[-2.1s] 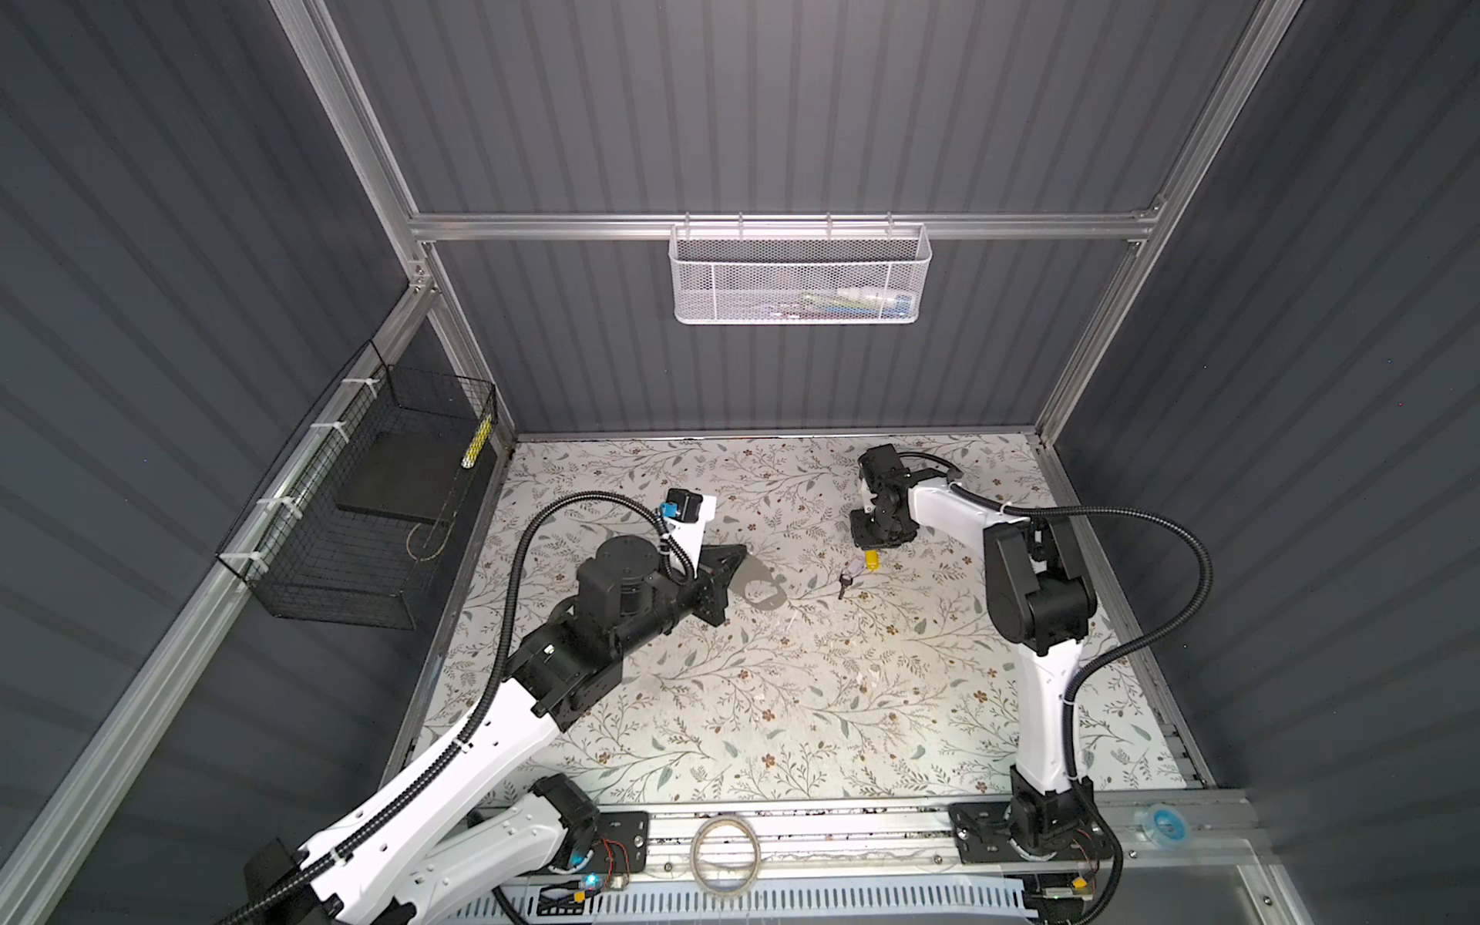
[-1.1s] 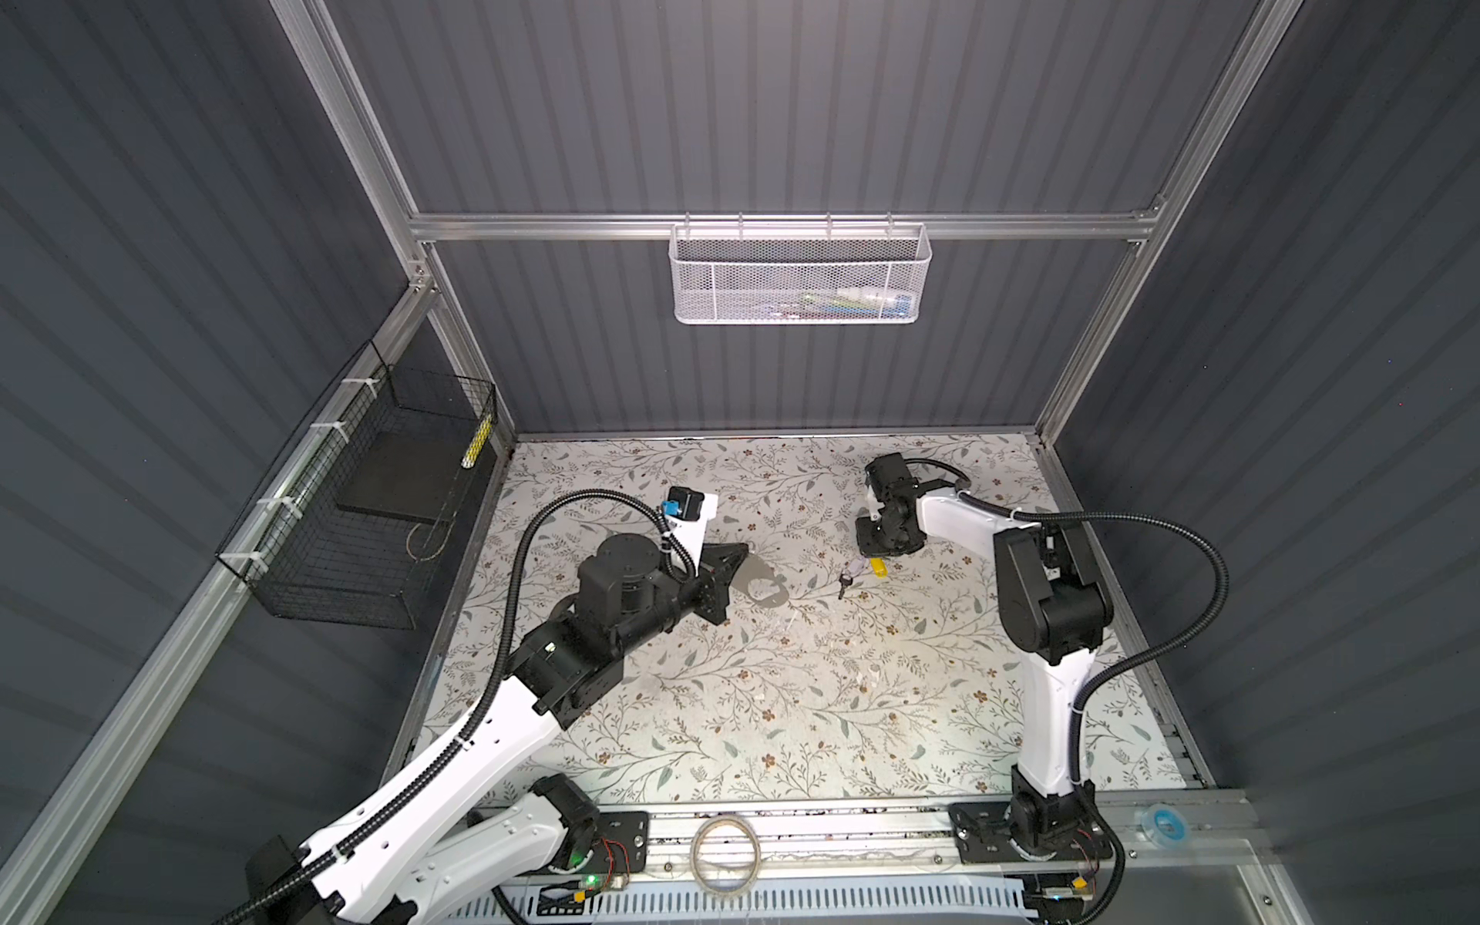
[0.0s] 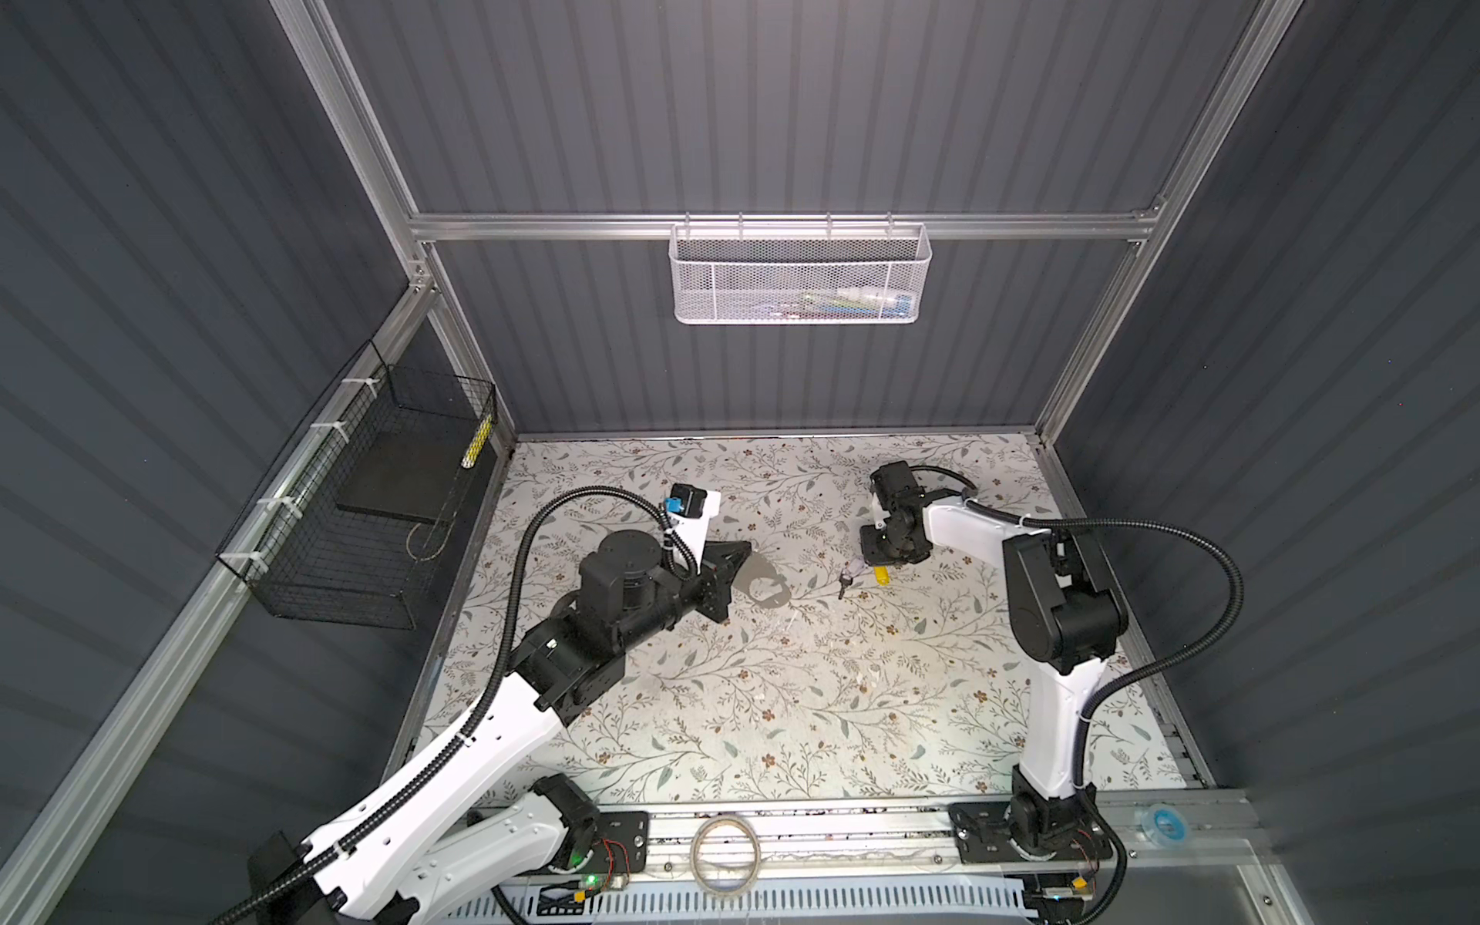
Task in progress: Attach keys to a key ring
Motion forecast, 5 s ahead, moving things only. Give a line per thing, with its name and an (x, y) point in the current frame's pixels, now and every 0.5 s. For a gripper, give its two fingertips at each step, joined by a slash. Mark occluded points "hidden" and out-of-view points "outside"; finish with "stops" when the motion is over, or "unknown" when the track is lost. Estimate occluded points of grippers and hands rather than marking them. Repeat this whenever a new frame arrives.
key with yellow tag: (881, 571) (881, 573) (881, 578) (883, 580) (883, 578) (883, 579) (883, 580) (883, 580) (878, 549) (873, 517) (855, 520)
robot's left gripper: (750, 548)/(750, 548) (750, 548)/(750, 548) (750, 548)/(750, 548) (750, 548)/(750, 548) (750, 548)/(751, 548) (751, 548)/(751, 548) (750, 548)/(750, 548) (750, 548)/(750, 548) (750, 548)/(750, 548) (758, 536)/(758, 536) (775, 530)/(776, 530)
robot's right gripper: (872, 557)/(879, 556) (873, 560)/(882, 559) (875, 562)/(882, 561) (875, 561)/(887, 561) (878, 557)/(888, 557) (880, 561)/(887, 561) (882, 567)/(888, 567) (882, 567)/(885, 567) (880, 563)/(880, 563) (880, 512)/(881, 512) (859, 513)/(860, 513)

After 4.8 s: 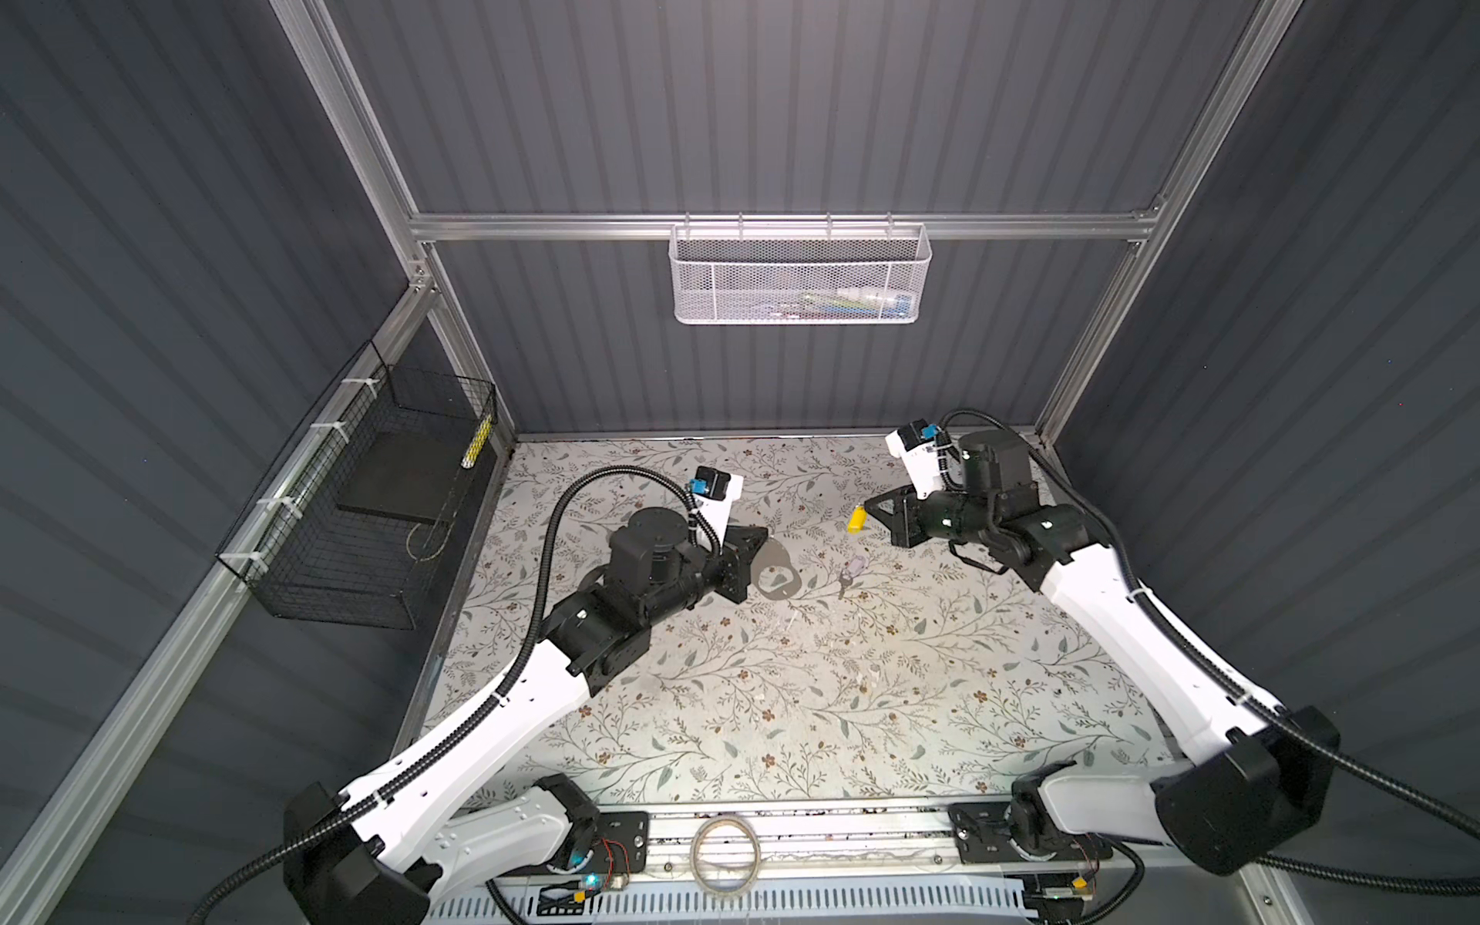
key ring with metal plate: (775, 567) (792, 567) (810, 568) (824, 569) (832, 569) (835, 569) (832, 571) (830, 568) stops
key with yellow tag: (858, 516) (850, 526) (842, 537) (839, 542) (843, 538) (844, 538) (844, 539) (840, 536) (836, 532) stops
robot's left gripper: (767, 533)/(767, 533) (791, 530)/(791, 530) (815, 538)/(816, 538) stops
robot's right gripper: (867, 506)/(867, 506) (846, 529)/(847, 528) (832, 540)/(832, 540) (847, 538)/(847, 537) (848, 534)/(848, 534) (848, 533)/(848, 533) (847, 536)/(848, 536) (844, 537)/(844, 537) (837, 533)/(837, 533) stops

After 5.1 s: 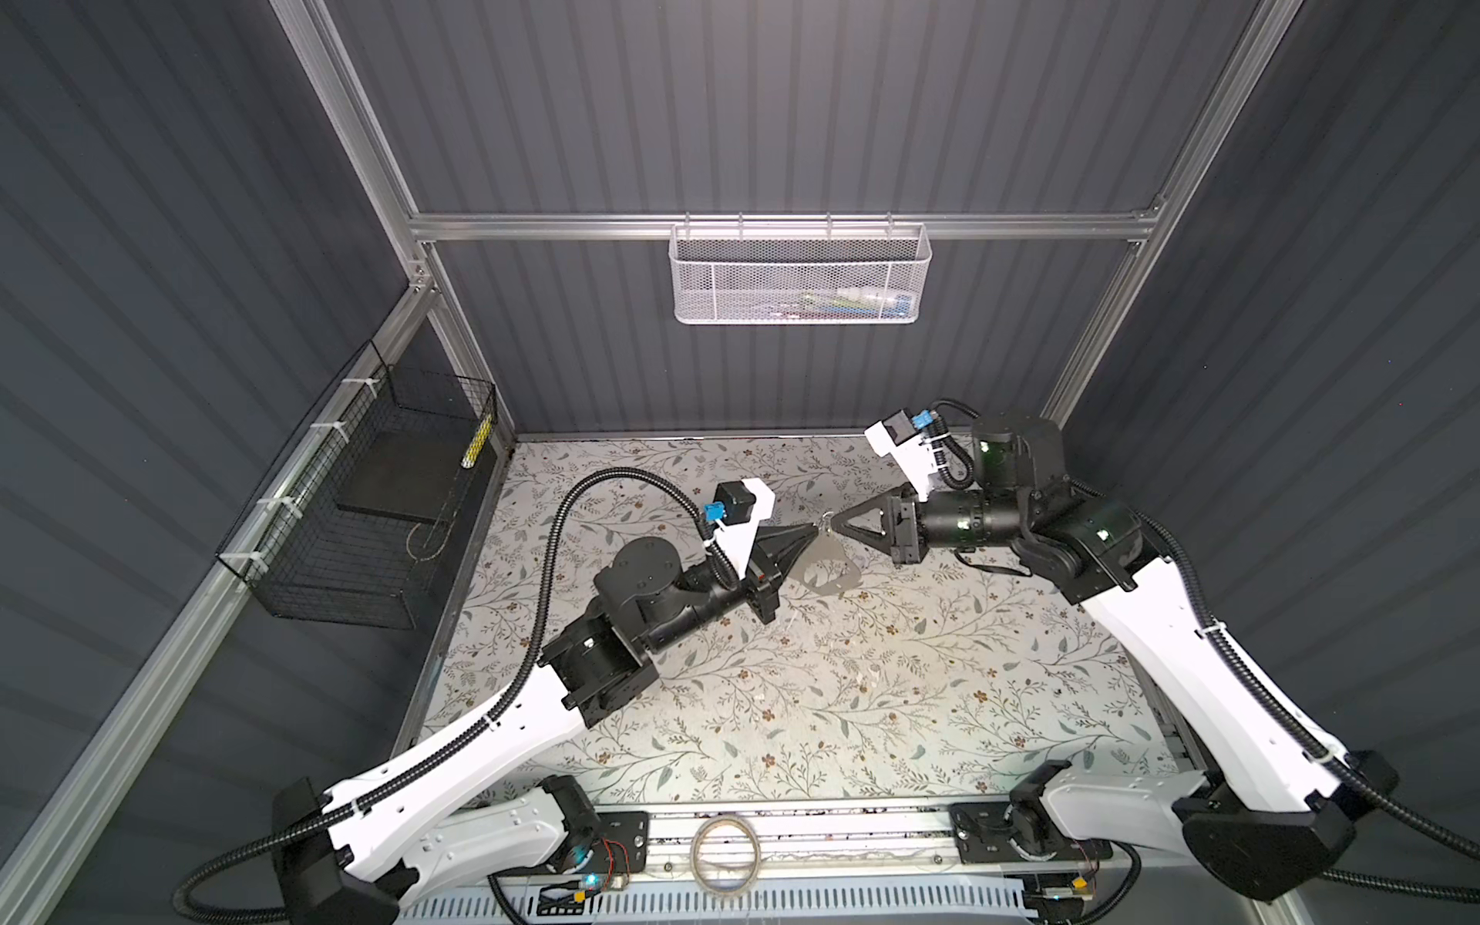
key ring with metal plate: (826, 560) (826, 560) (827, 567) (833, 580) (829, 558) (820, 513) (840, 502) (833, 520) (829, 515) stops
key with yellow tag: (832, 525) (831, 525) (833, 534) (843, 549) (851, 529) (859, 485) (841, 467) (845, 488) (841, 487) stops
robot's left gripper: (818, 532)/(818, 532) (819, 533)/(819, 533) (830, 547)/(830, 547) (836, 553)/(836, 553) (843, 547)/(843, 547) (825, 471)/(825, 471) stops
robot's right gripper: (833, 523)/(833, 523) (832, 522)/(832, 522) (831, 521)/(831, 521) (835, 519)/(835, 519) (858, 508)/(880, 496) (872, 499)/(894, 485) (871, 479)/(893, 464) (850, 479)/(863, 462) (847, 479)/(853, 468) (839, 482)/(841, 479) (834, 485)/(838, 480)

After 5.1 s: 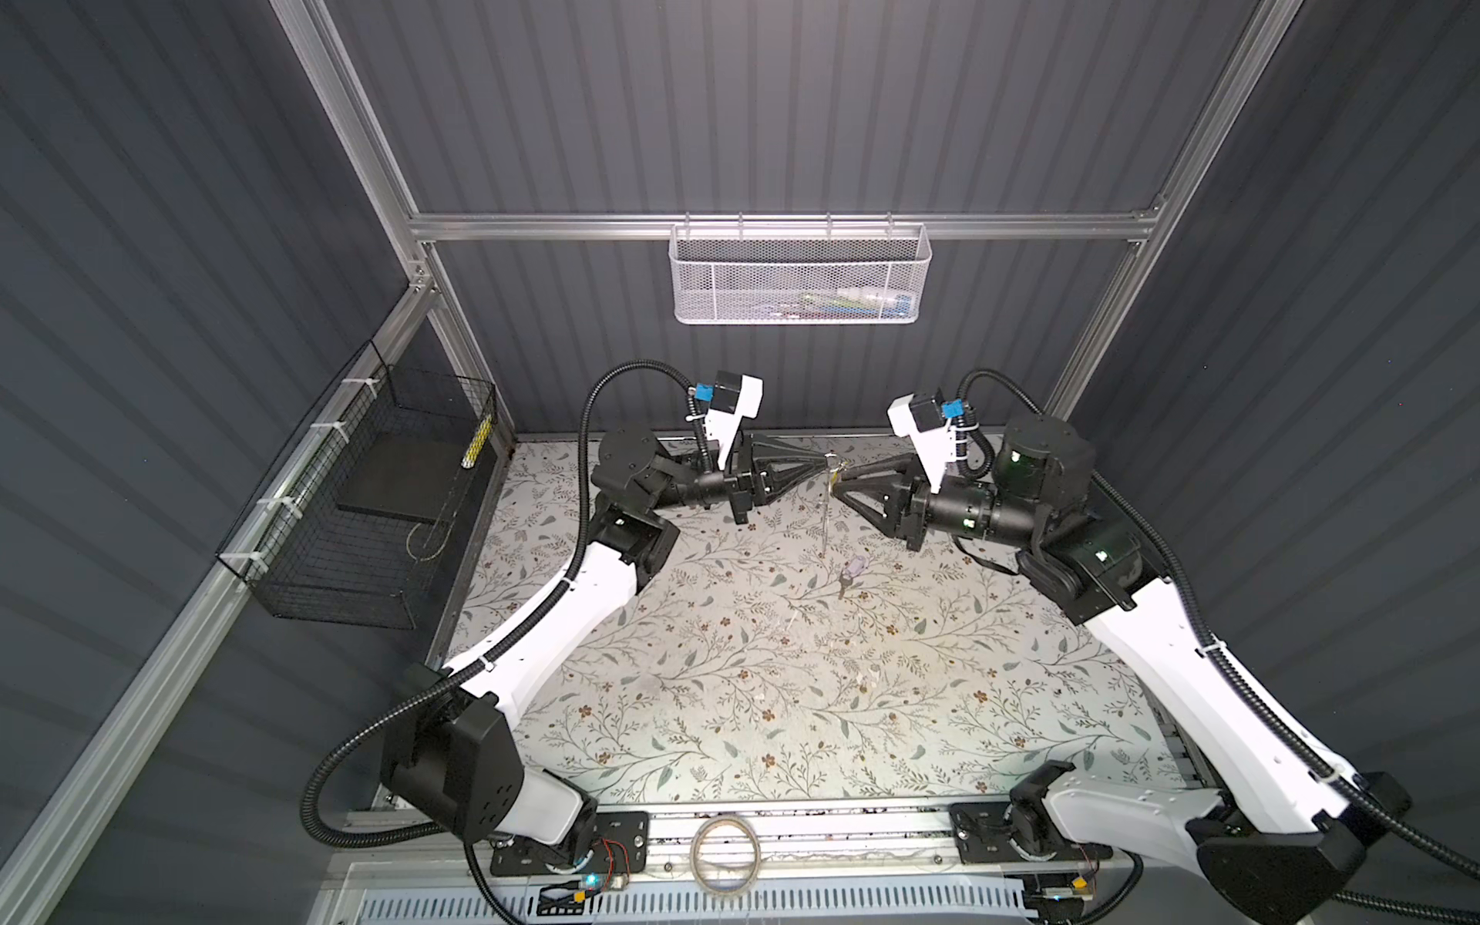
robot's right gripper: (834, 488)/(842, 477) (842, 489)/(859, 467) (830, 481)/(841, 465) (840, 477)/(841, 476) (835, 483)/(836, 482) (818, 493)/(819, 492) (806, 503)/(814, 489) (856, 479)/(864, 465) (837, 478)/(841, 470) (827, 480)/(831, 472) (823, 479)/(827, 470)

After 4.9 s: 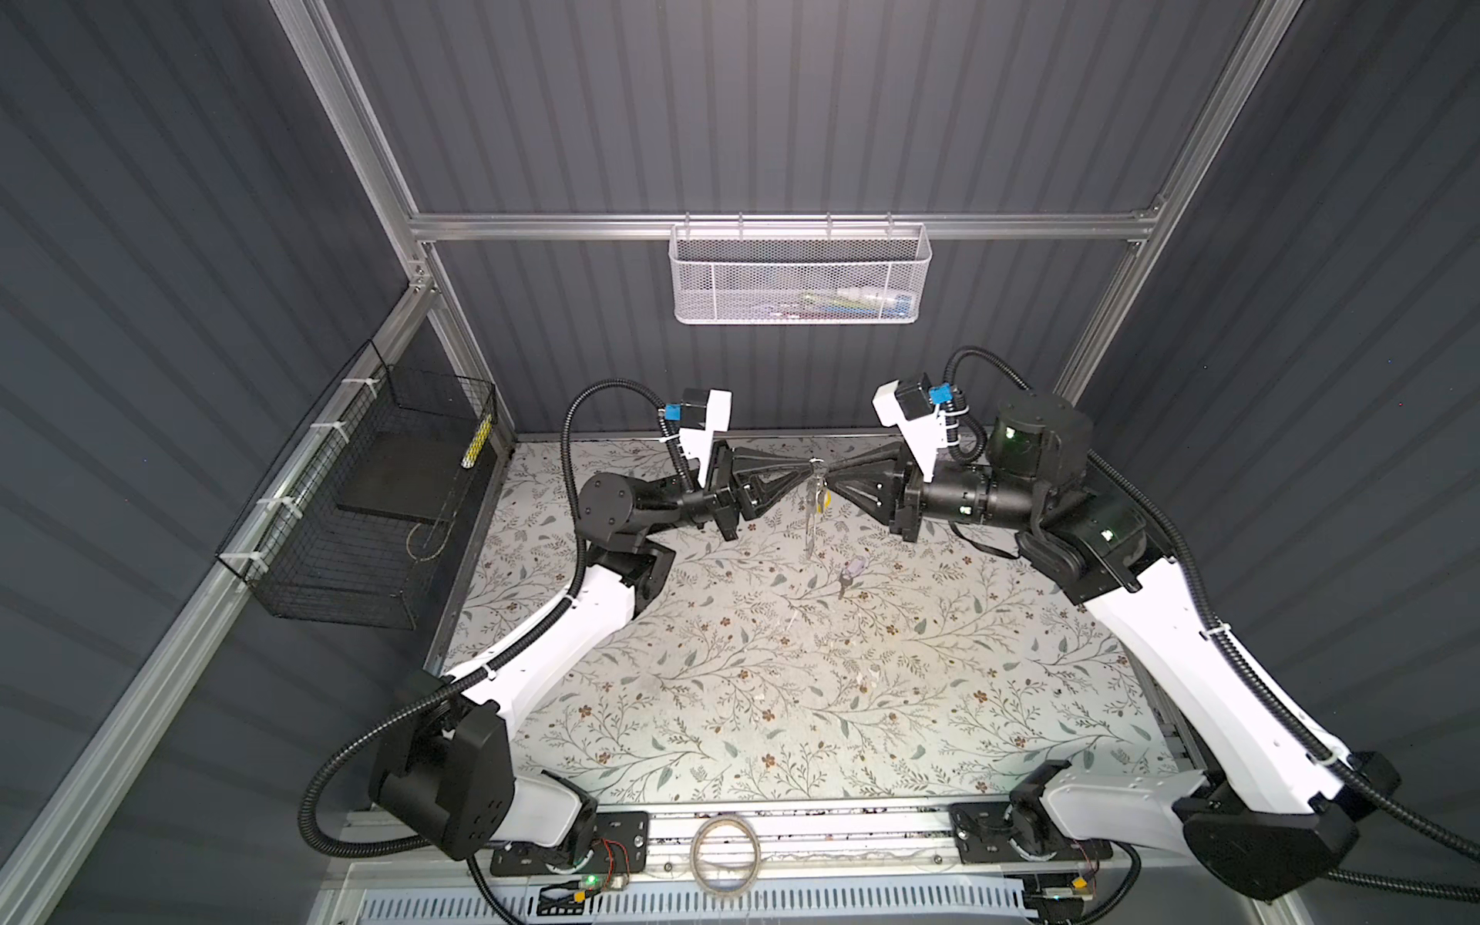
key ring with metal plate: (812, 511) (811, 507) (810, 502) (826, 511) (830, 530) (823, 550) (823, 552) (823, 563) (806, 595) stops
key with yellow tag: (826, 495) (826, 496) (826, 497) (846, 497) (856, 523) (851, 539) (853, 543) (841, 555) (817, 584) hidden hidden
robot's left gripper: (810, 466)/(810, 466) (810, 467)/(810, 467) (808, 465)/(808, 465) (783, 444)/(793, 464) (794, 470)/(804, 489) (831, 491)/(839, 511) (835, 495)/(841, 512) (841, 508)/(841, 508) (814, 561)/(814, 561) (803, 573)/(803, 574) (805, 570)/(805, 570)
robot's right gripper: (824, 480)/(828, 472) (818, 476)/(821, 469) (816, 475)/(817, 474) (834, 473)/(835, 472) (844, 498)/(844, 497) (845, 516)/(845, 515) (844, 518)/(844, 518) (845, 516)/(846, 516) (837, 544)/(838, 543) (827, 557)/(838, 550) (812, 568)/(821, 562)

